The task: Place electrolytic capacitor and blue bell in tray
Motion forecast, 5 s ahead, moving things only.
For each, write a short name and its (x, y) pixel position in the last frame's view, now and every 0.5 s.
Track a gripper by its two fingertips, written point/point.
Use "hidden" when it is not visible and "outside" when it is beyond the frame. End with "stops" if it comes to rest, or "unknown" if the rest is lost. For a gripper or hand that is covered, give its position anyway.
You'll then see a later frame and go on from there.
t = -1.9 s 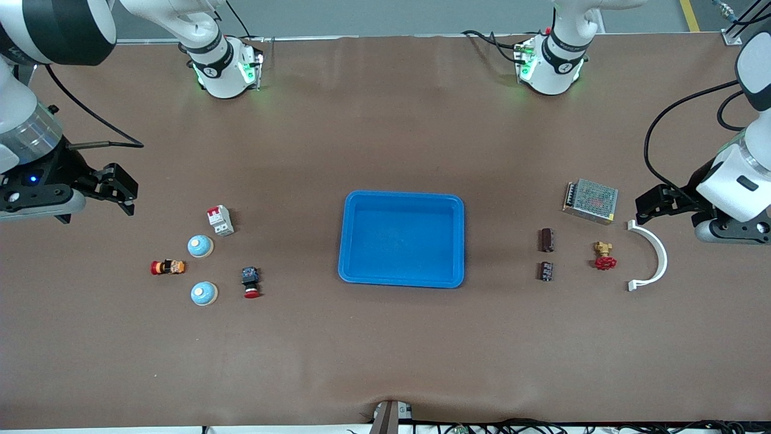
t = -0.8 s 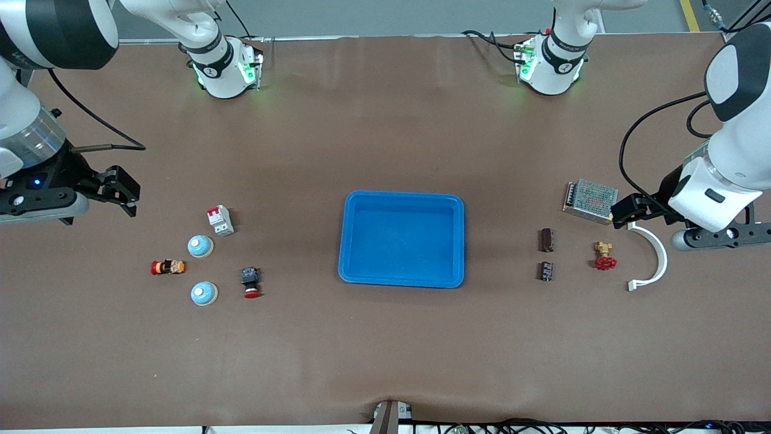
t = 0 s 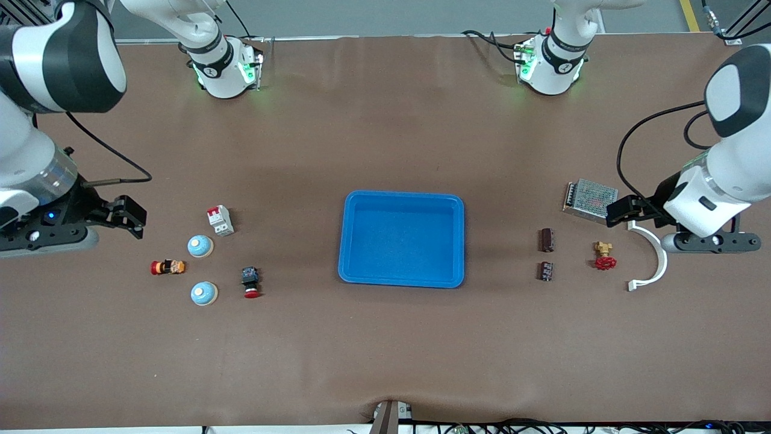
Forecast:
robot's left gripper: (609, 224)/(653, 224) (592, 213)/(632, 216) (572, 212)/(610, 216) (564, 219)/(600, 223) (552, 230)/(586, 235) (541, 234)/(573, 239) (537, 238)/(569, 242) stops
robot's right gripper: (85, 241)/(139, 235) (106, 277)/(155, 272) (113, 297)/(157, 293) (145, 303)/(184, 300) (162, 301)/(199, 297) (162, 298)/(197, 290) (174, 295)/(207, 285) (181, 298)/(214, 288) (183, 299)/(216, 289) (184, 299)/(216, 290) (191, 299)/(213, 293)

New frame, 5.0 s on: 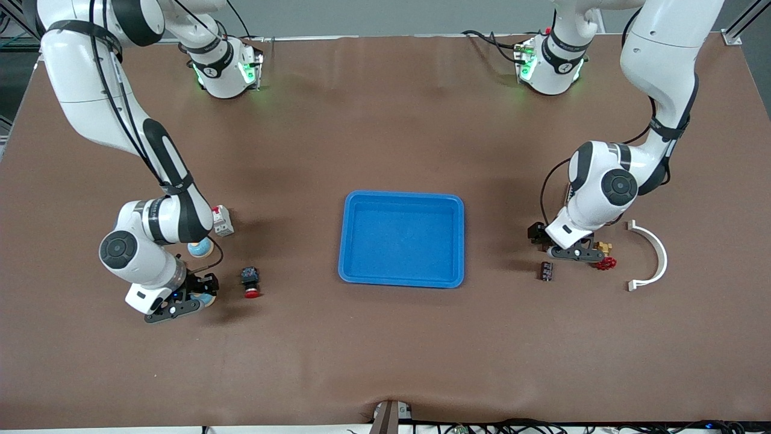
blue bell: (202, 294) (200, 299) (219, 291) (299, 263) hidden hidden hidden hidden hidden (375, 222) (375, 222)
dark brown electrolytic capacitor: (547, 240) (547, 240) (547, 240) (558, 234) (548, 233) (537, 233) (517, 227) (485, 213) (467, 204) (456, 203) (450, 207)
robot's left gripper: (533, 241)/(564, 243) (539, 242)/(557, 243) (543, 241)/(552, 240) (550, 236)/(559, 231) (557, 234)/(563, 226) (535, 232)/(538, 222) (509, 227)/(509, 216) (476, 213)/(476, 202) (461, 205)/(460, 194) (451, 205)/(451, 195) (448, 212)/(448, 202)
robot's right gripper: (191, 299)/(213, 293) (188, 302)/(210, 296) (207, 292)/(231, 289) (290, 260)/(314, 261) (334, 235)/(356, 238) (351, 220)/(372, 223) (359, 217)/(380, 219) (361, 217)/(382, 219) (363, 217)/(383, 219) (360, 217)/(390, 219) (343, 216)/(377, 217)

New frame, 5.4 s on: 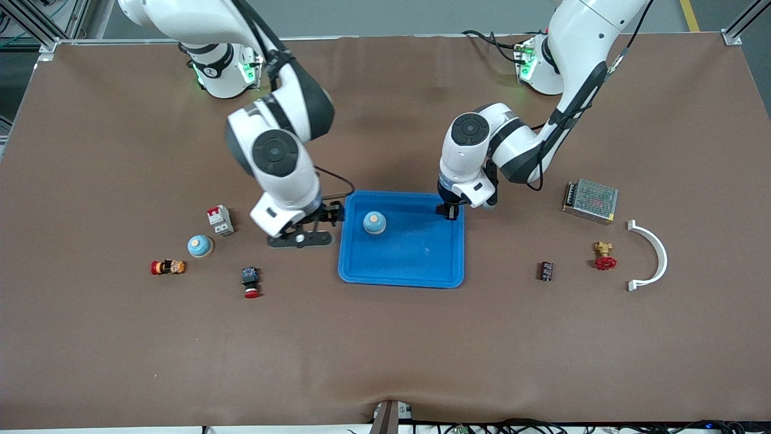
dark brown electrolytic capacitor: (447, 211) (446, 213) (441, 220) (438, 223) stops
robot's left gripper: (447, 216)/(447, 206) (446, 218)/(447, 209) (440, 225)/(441, 216) (436, 227)/(436, 218) (436, 228)/(436, 219) (436, 229)/(437, 220) (440, 240)/(442, 213) (455, 242)/(458, 212) (485, 252)/(498, 223) (506, 255)/(530, 232) (518, 252)/(554, 246)
robot's right gripper: (293, 224)/(331, 222) (237, 235)/(276, 227) (182, 252)/(221, 241) (121, 257)/(161, 251) (96, 258)/(131, 263) (123, 250)/(155, 259) (139, 240)/(167, 253) (157, 231)/(180, 249) (175, 232)/(196, 251) (175, 236)/(196, 255) (184, 238)/(204, 256)

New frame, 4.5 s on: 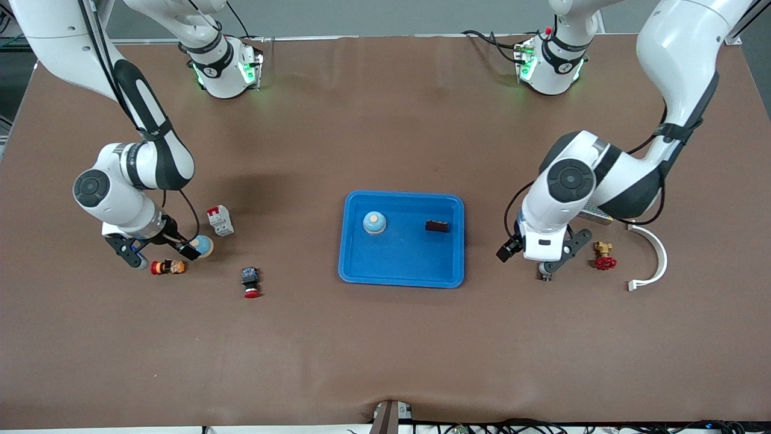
blue bell: (200, 246) (200, 246) (200, 246) (200, 246) (200, 246) (198, 246) (222, 244) (268, 245) (319, 248) (352, 252) (357, 258)
robot's left gripper: (506, 255)/(531, 233) (520, 252)/(556, 246) (538, 253)/(575, 253) (536, 254)/(571, 257) (540, 255)/(573, 259) (539, 258)/(572, 264) (532, 261)/(564, 268) (536, 265)/(569, 270) stops
robot's right gripper: (175, 236)/(196, 255) (184, 238)/(205, 256) (188, 238)/(209, 256) (192, 241)/(208, 254) (192, 243)/(207, 255) (188, 243)/(205, 256) (205, 242)/(224, 257) (252, 235)/(270, 251) (316, 234)/(337, 246) (344, 247)/(365, 257) (350, 252)/(371, 262)

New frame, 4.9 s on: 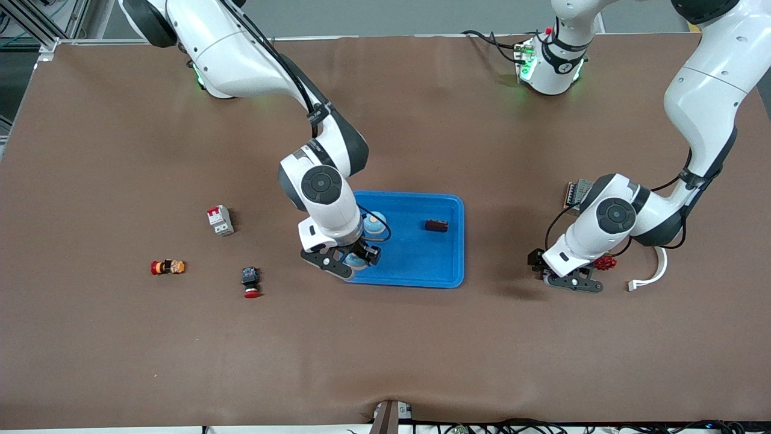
black electrolytic capacitor: (546, 271) (546, 271) (546, 271) (546, 271) (546, 272) (547, 273) (548, 273) (531, 269) (502, 261) (477, 250) (461, 245)
robot's left gripper: (535, 268)/(567, 273) (534, 268)/(566, 272) (534, 268)/(566, 272) (541, 270)/(554, 271) (541, 270)/(552, 270) (539, 272)/(548, 266) (541, 277)/(548, 269) (528, 272)/(532, 260) (494, 261)/(493, 248) (469, 250)/(467, 239) (457, 248)/(455, 237)
robot's right gripper: (348, 252)/(369, 262) (351, 253)/(372, 262) (353, 251)/(374, 260) (354, 251)/(375, 259) (358, 250)/(378, 258) (357, 249)/(381, 258) (358, 249)/(387, 260) (342, 223)/(376, 235) (271, 169)/(313, 179) (193, 134)/(238, 137) (124, 137)/(170, 137)

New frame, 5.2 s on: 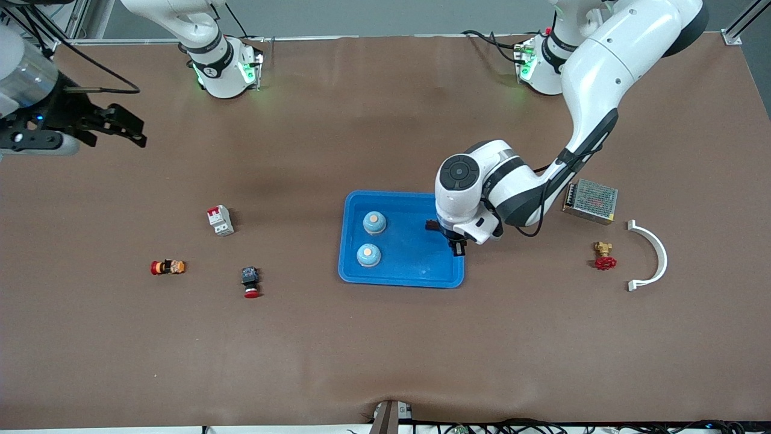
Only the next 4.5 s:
robot's left gripper: (455, 248)/(453, 237) (447, 250)/(447, 239) (444, 251)/(445, 240) (434, 249)/(436, 238) (431, 252)/(433, 242) stops
robot's right gripper: (97, 143)/(143, 143) (51, 164)/(98, 166) (53, 173)/(100, 175) (53, 174)/(100, 176) (45, 181)/(93, 183) stops

